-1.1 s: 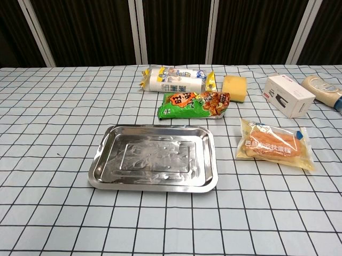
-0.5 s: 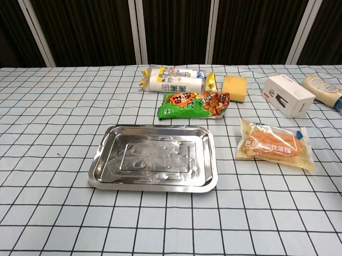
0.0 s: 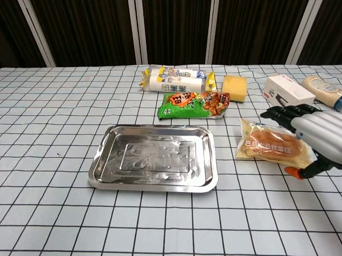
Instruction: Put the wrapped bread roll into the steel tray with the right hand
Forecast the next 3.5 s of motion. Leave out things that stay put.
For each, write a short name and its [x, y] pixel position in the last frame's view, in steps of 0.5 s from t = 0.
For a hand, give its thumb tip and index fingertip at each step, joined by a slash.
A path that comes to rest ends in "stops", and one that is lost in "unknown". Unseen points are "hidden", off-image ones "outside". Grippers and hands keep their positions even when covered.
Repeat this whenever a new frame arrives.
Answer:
wrapped bread roll: [274, 145] [274, 145] [270, 147] [228, 133] [189, 134] [162, 149] [165, 153] [165, 153]
right robot hand: [286, 170]/[261, 115] [273, 166]/[252, 118] [263, 157]/[254, 126] [222, 141]/[214, 112] [185, 142]/[169, 102] [161, 157]/[133, 99] [212, 135]/[189, 71] outside

